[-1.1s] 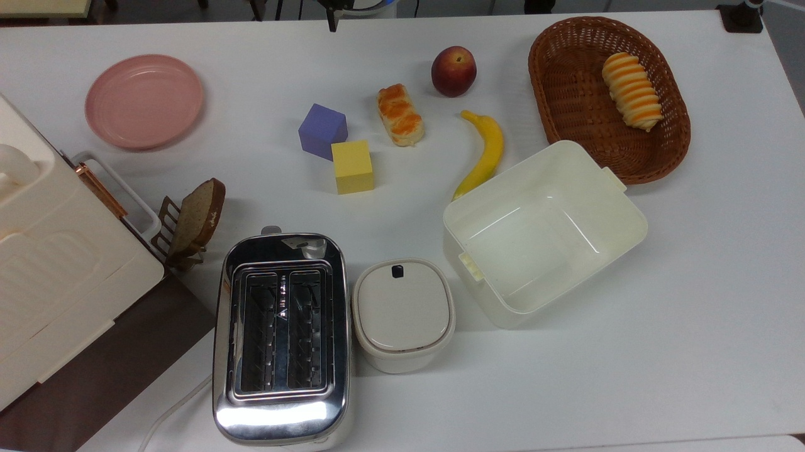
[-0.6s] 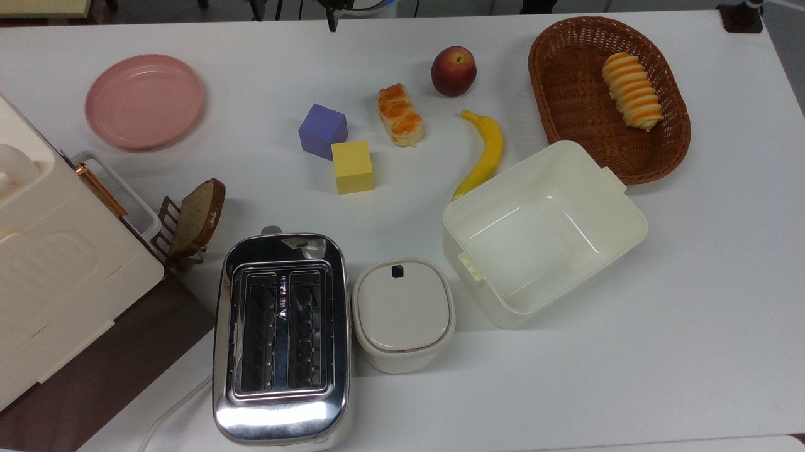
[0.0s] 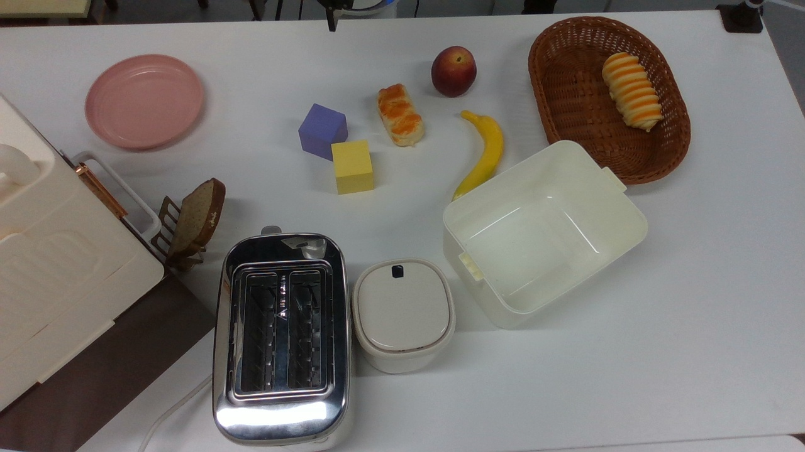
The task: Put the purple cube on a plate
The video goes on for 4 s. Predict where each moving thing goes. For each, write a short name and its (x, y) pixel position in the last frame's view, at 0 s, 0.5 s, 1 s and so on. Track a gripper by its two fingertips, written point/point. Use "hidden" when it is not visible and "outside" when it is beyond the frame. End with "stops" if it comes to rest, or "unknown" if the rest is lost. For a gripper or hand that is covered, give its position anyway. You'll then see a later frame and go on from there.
purple cube: (323, 132) (323, 132) (323, 132) (323, 132) (323, 132) (301, 131) (200, 100) (129, 90) (140, 98)
gripper: (263, 14)/(330, 24) (262, 14)/(329, 24) (265, 18)/(331, 27) (284, 72)/(342, 84) (304, 109)/(354, 121) (297, 122)/(328, 131) (180, 81)/(211, 91) (118, 81)/(149, 94) (135, 66)/(185, 81)

